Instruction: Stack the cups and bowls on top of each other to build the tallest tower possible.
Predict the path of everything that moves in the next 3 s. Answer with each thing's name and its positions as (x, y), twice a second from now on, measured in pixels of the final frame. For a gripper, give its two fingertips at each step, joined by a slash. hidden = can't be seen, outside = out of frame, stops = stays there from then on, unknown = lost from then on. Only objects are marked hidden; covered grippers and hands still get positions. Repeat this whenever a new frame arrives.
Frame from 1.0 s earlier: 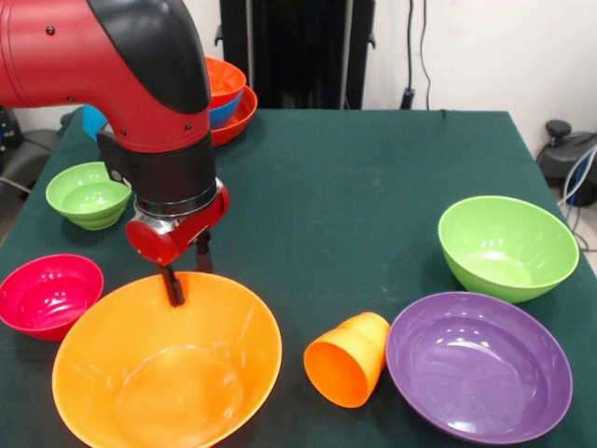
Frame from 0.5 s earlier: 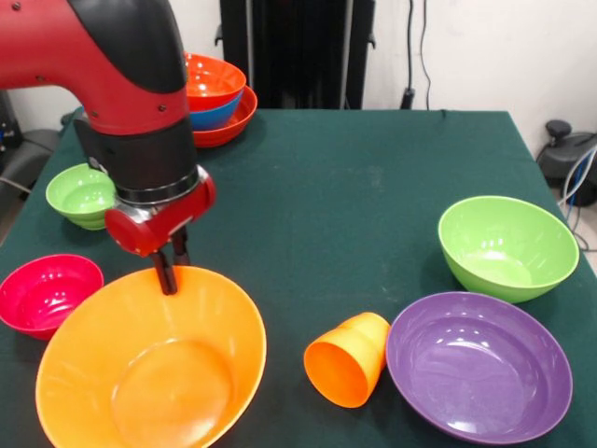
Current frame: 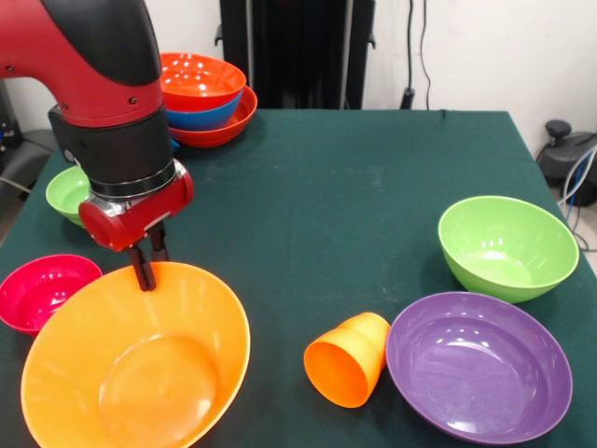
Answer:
large orange bowl: (136, 362) (132, 362) (128, 364) (116, 299) (70, 181) (16, 81) (2, 33)
pink bowl: (50, 297) (50, 297) (50, 297) (44, 279) (43, 270) stops
robot gripper: (147, 288)/(162, 273) (144, 288)/(159, 272) (147, 288)/(162, 272) (147, 220)/(161, 208) (104, 105)/(121, 95) (56, 43)/(75, 34) outside

